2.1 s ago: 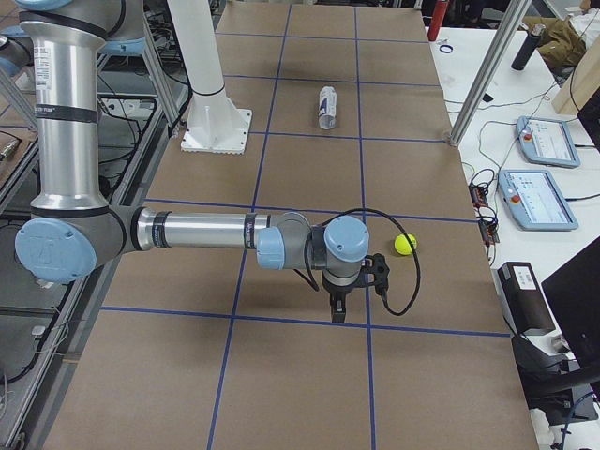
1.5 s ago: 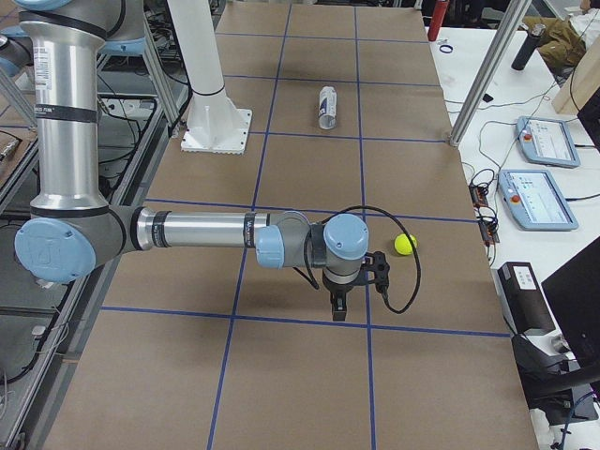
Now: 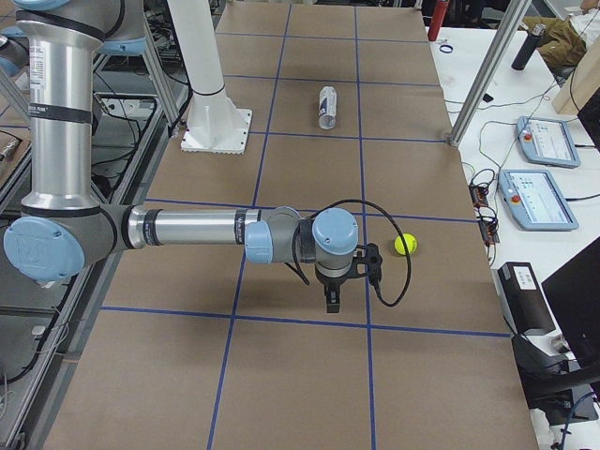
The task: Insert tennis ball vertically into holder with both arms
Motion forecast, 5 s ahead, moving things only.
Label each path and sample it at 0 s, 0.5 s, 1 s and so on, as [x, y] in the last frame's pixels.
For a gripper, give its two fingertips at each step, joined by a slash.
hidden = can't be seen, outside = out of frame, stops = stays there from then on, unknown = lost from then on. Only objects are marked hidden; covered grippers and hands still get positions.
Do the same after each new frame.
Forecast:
robot's left gripper: outside/[355, 4] [366, 30]/[350, 37] [343, 65]/[323, 68] [342, 98]/[321, 100] [344, 104]/[322, 106] [342, 111]/[321, 112] [340, 114]/[319, 115] [335, 117]/[315, 118] [334, 119]/[314, 119] [335, 122]/[315, 122] [337, 123]/[317, 124]

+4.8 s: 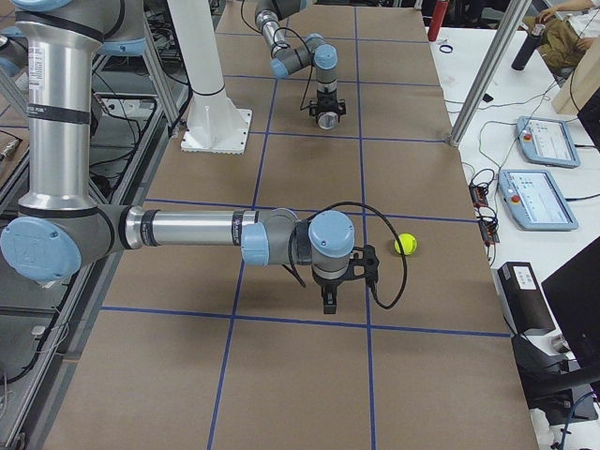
clear tennis ball can: [327, 107] [327, 107] [330, 104] [334, 101] [339, 99] [345, 96] [351, 94] [352, 96] [350, 100] [348, 102] [346, 103]
robot's left gripper: [336, 123]/[316, 124] [337, 123]/[317, 124] [336, 124]/[317, 124] [337, 123]/[320, 124] [350, 103]/[332, 107] [361, 87]/[343, 94] [366, 71]/[350, 77] [363, 76]/[349, 81] [361, 79]/[347, 84] [359, 82]/[344, 87] [357, 84]/[342, 88]
robot's right gripper: [327, 272]/[329, 305] [327, 272]/[329, 305] [328, 271]/[329, 304] [329, 269]/[331, 302] [331, 264]/[334, 297] [332, 259]/[336, 292] [334, 254]/[338, 287] stops

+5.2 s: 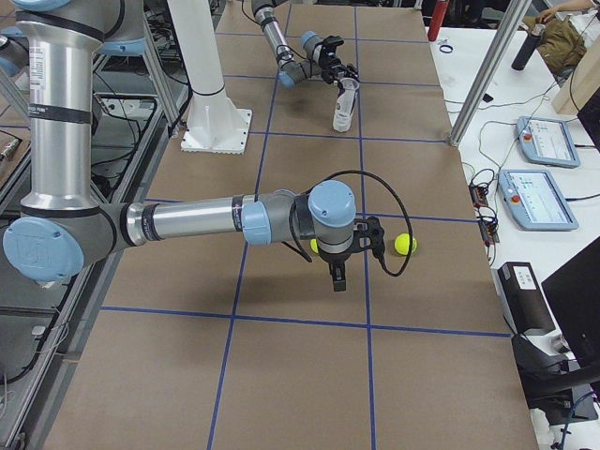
robot's left gripper: [356, 85]/[341, 89] [356, 83]/[339, 88] [356, 81]/[338, 86] [356, 73]/[338, 77] [364, 51]/[347, 57] [359, 52]/[343, 57] [351, 67]/[338, 70] [351, 71]/[338, 74] stops
robot's right gripper: [334, 251]/[339, 284] [334, 251]/[339, 284] [334, 251]/[339, 283] [334, 251]/[339, 283] [336, 249]/[342, 282] [339, 252]/[340, 285] [335, 251]/[334, 283] [330, 240]/[329, 269] [330, 225]/[330, 250] [330, 224]/[331, 248] [327, 232]/[328, 255]

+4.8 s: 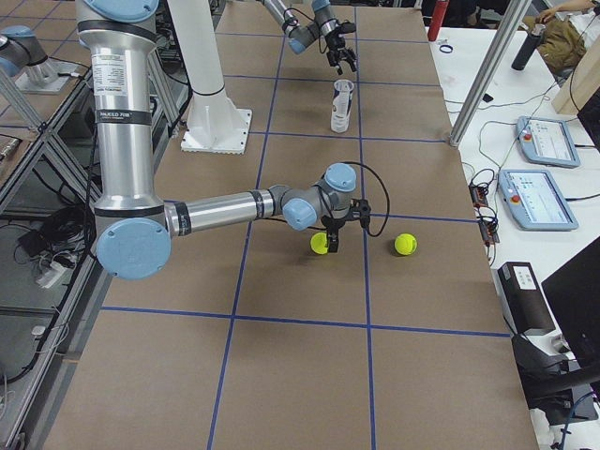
yellow tennis ball: [321, 244] [321, 242] [322, 240] [325, 232] [340, 204] [354, 175] [363, 152] [363, 136] [363, 122] [361, 120] [359, 117]
robot's left gripper: [352, 74]/[340, 77] [353, 74]/[340, 77] [353, 74]/[340, 78] [353, 74]/[340, 77] [356, 79]/[343, 82] [342, 93]/[328, 96] [332, 103]/[317, 108] [334, 111]/[318, 116] [337, 110]/[322, 115] [341, 107]/[326, 114] [343, 108]/[328, 115]
robot's right gripper: [329, 228]/[331, 251] [324, 233]/[326, 256] [322, 232]/[324, 254] [326, 227]/[328, 243] [345, 196]/[348, 213] [363, 161]/[365, 178] [369, 131]/[370, 148] [368, 118]/[368, 135] [367, 115]/[367, 132] [366, 114]/[366, 131] [363, 110]/[364, 127]

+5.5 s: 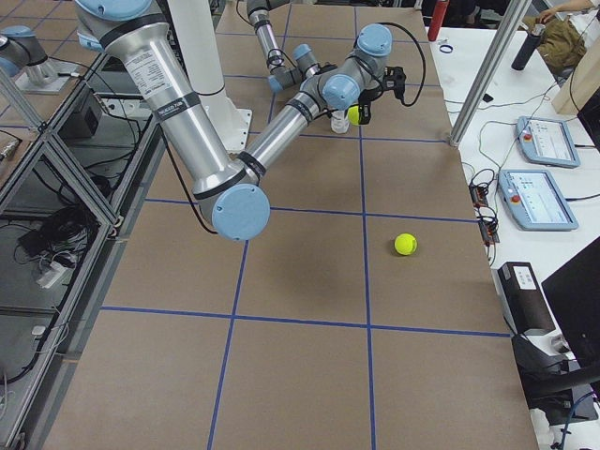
yellow tennis ball: [357, 114] [352, 100] [348, 88] [345, 83] [342, 76] [341, 71] [345, 68] [353, 69] [354, 70] [353, 72] [351, 78]
robot's right gripper: [360, 106]/[361, 123] [356, 92]/[357, 109] [350, 80]/[351, 96] [348, 73]/[348, 89] [346, 68]/[346, 84] [342, 63]/[342, 79] [347, 62]/[347, 77] [356, 62]/[356, 76] [356, 67]/[356, 81] stops

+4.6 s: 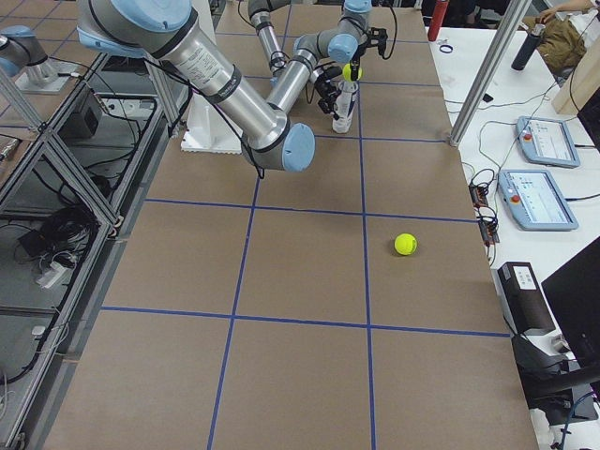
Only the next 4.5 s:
yellow tennis ball: [352, 72] [350, 80] [349, 85] [349, 85] [348, 91] [345, 106] [342, 120] stops
robot's right gripper: [354, 67]/[354, 81] [354, 63]/[354, 82] [354, 61]/[354, 81] [355, 63]/[354, 78] [354, 75]/[354, 76] [350, 80]/[350, 80] [349, 80]/[349, 80] [350, 74]/[350, 82] [353, 66]/[353, 86] [374, 92]/[375, 112]

